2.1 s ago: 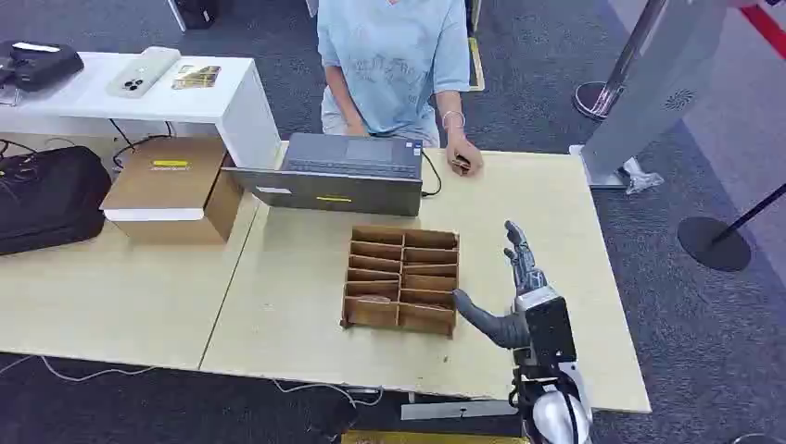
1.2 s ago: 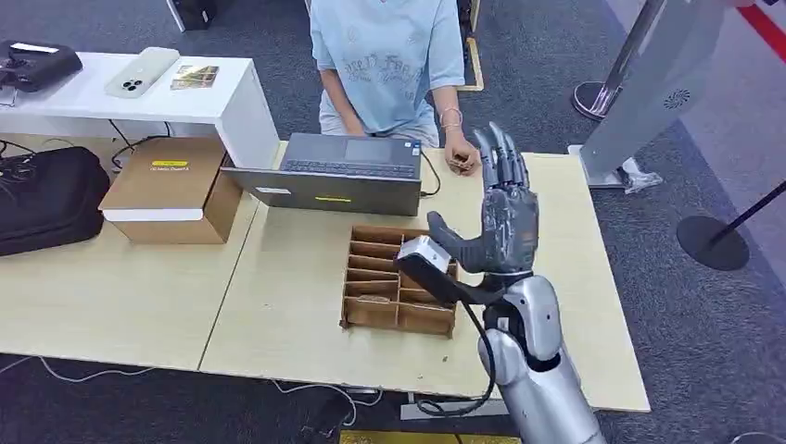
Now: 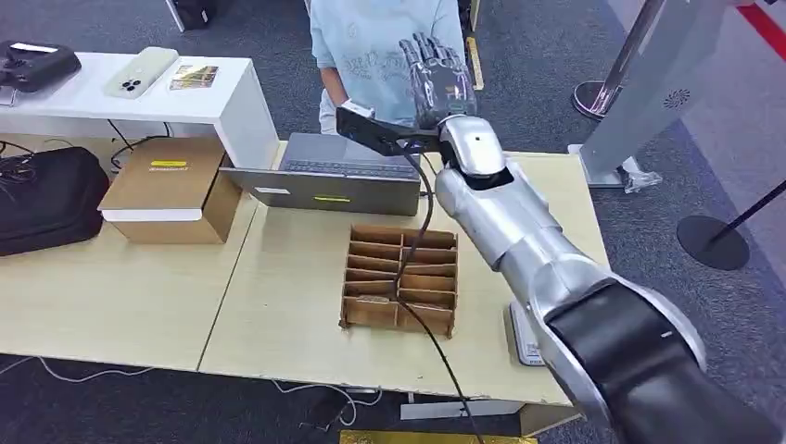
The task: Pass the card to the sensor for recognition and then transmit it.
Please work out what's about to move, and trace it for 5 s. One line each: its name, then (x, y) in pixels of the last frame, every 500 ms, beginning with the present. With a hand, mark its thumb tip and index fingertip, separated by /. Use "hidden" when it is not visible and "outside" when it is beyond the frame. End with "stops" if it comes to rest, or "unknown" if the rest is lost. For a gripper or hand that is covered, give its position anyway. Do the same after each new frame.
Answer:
gold patterned card: hidden hidden hidden (426, 92) (435, 108) (434, 108) (428, 106) (419, 97) (483, 168) (521, 245) (524, 280)
right robot hand: (399, 123)/(404, 42) (405, 125)/(407, 59) (414, 127)/(415, 66) (423, 127)/(427, 67) (428, 121)/(426, 71) (433, 112)/(428, 86) (432, 106)/(434, 91) (433, 95)/(443, 85) (501, 163)/(510, 153) (538, 240)/(546, 231) (539, 276)/(547, 268)
human hand on the right: (450, 161)/(463, 172) (452, 155)/(465, 164) (450, 116)/(459, 119) (419, 91)/(409, 102) (420, 104)/(409, 121) (421, 106)/(411, 122) (421, 105)/(413, 121) (418, 98)/(412, 116) (441, 124)/(442, 134) (457, 150)/(466, 161) (457, 150)/(465, 161)

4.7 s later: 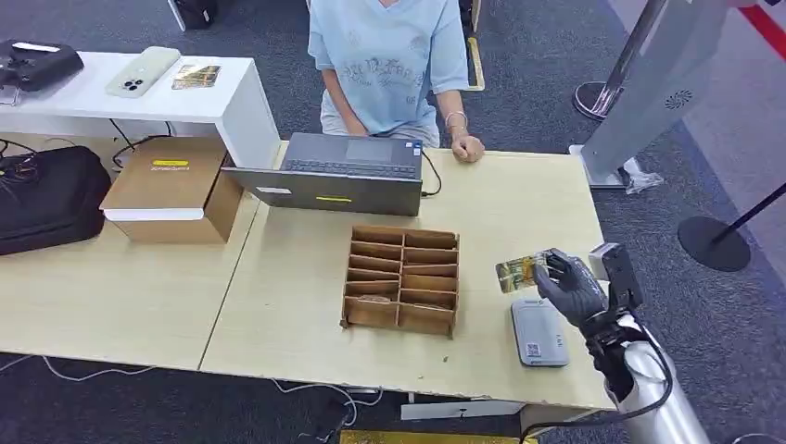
gold patterned card: (522, 272) (526, 286) (540, 285) (560, 305) (554, 309) (551, 312) (551, 314) stops
right robot hand: (538, 267)/(547, 259) (539, 282)/(548, 275) (554, 282)/(565, 277) (575, 303)/(586, 299) (569, 308)/(580, 303) (566, 309)/(577, 305) (565, 312)/(576, 307) (567, 314)/(578, 310) (565, 317)/(575, 311) (562, 315)/(572, 308) (561, 313)/(570, 306)

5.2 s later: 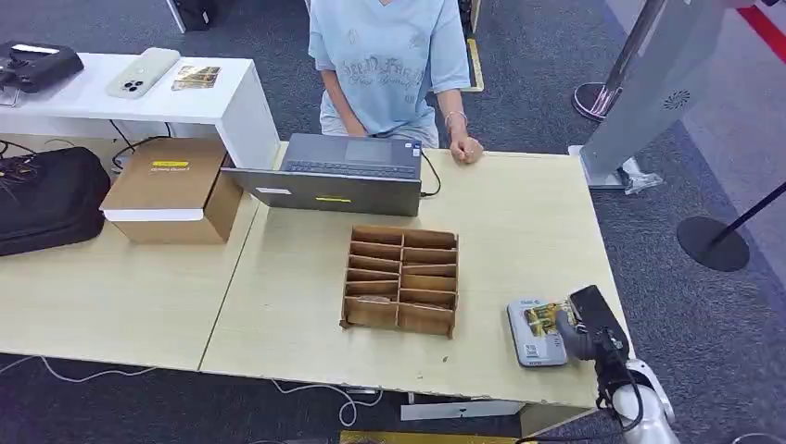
gold patterned card: (547, 318) (547, 319) (548, 309) (548, 293) (542, 259) (510, 202) (473, 139) (440, 99) (407, 86) (397, 99) (418, 102)
right robot hand: (560, 314)/(570, 307) (562, 314)/(571, 307) (562, 305)/(570, 297) (561, 291)/(569, 282) (553, 260)/(561, 244) (518, 200)/(524, 186) (477, 139)/(486, 124) (444, 98)/(446, 79) (410, 84)/(410, 62) (397, 96)/(396, 76) (418, 103)/(417, 85)

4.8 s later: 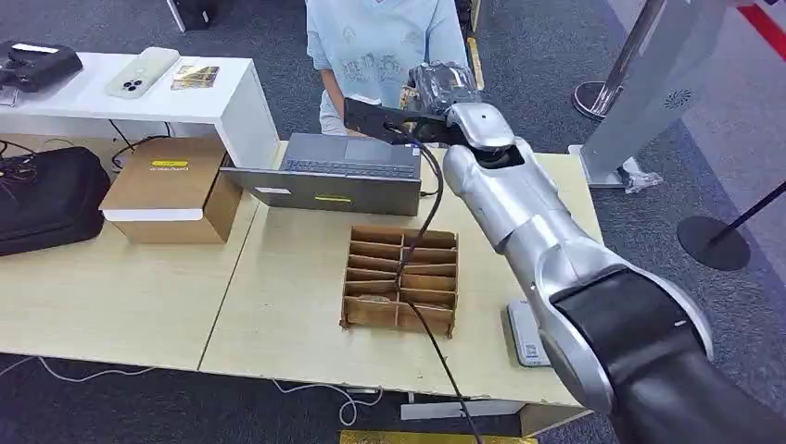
gold patterned card: (414, 101) (424, 105) (428, 107) (429, 109) (431, 110) (429, 121) (437, 131) (452, 134) (467, 142) (474, 146) (475, 144)
right robot hand: (414, 102)/(413, 83) (425, 105)/(423, 86) (429, 106)/(427, 88) (431, 107)/(429, 89) (432, 110)/(430, 87) (420, 115)/(434, 57) (430, 147)/(451, 78) (461, 195)/(473, 143) (480, 253)/(504, 208) (492, 288)/(526, 238) (503, 303)/(538, 245)
human hand on the right: (452, 150)/(461, 162) (437, 140)/(438, 160) (427, 135)/(425, 157) (419, 130)/(414, 154) (417, 127)/(409, 155) (418, 128)/(409, 157) (427, 129)/(420, 153) (441, 129)/(439, 145) (457, 141)/(457, 156) (465, 147)/(463, 164) (466, 145)/(462, 160)

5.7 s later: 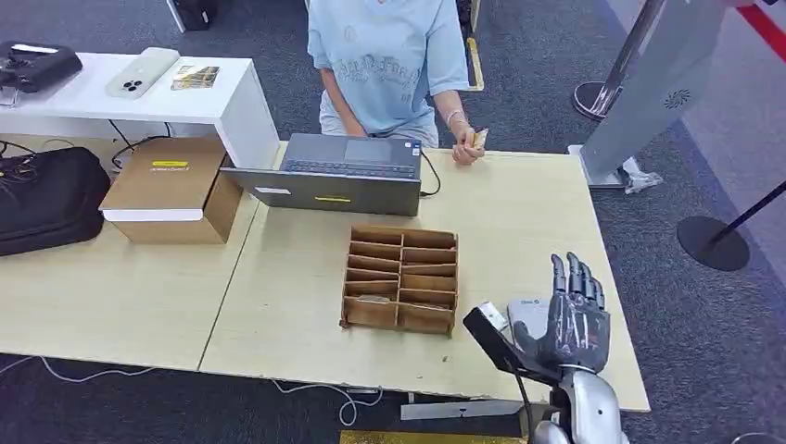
right robot hand: (518, 325)/(555, 256) (502, 311)/(512, 281) (471, 313)/(474, 283) (444, 323)/(450, 277) (427, 331)/(433, 274) (416, 335)/(419, 281) (419, 332)/(420, 288) (426, 329)/(426, 289) (431, 323)/(432, 293) (434, 314)/(436, 298) (435, 313)/(438, 299)

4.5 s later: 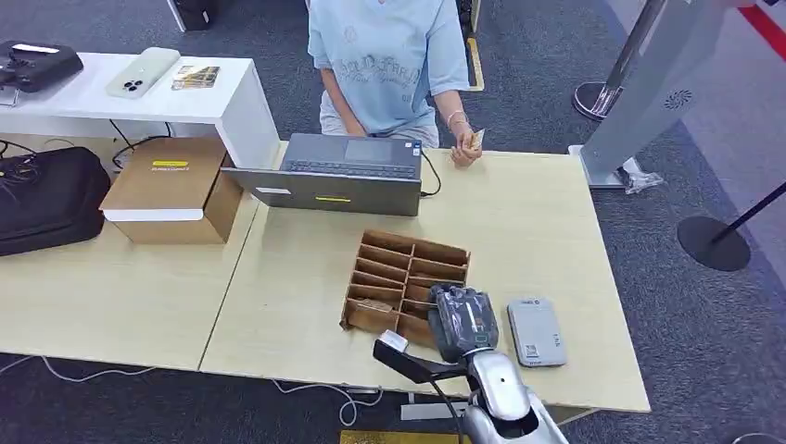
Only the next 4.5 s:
wooden card organizer: (405, 291) (408, 292) (416, 293) (419, 294) (422, 296) stops
reddish card: (431, 309) (436, 307) (442, 309) (444, 310) (446, 312) (443, 305) (443, 301) (442, 294) (437, 284) (430, 254)
right robot hand: (434, 314)/(436, 298) (435, 313)/(438, 299) (440, 315)/(443, 302) (441, 316)/(445, 303) (442, 318)/(447, 304) (440, 312)/(446, 298) (440, 307)/(446, 293) (440, 299)/(446, 286) (438, 289)/(442, 277) (431, 260)/(435, 246)

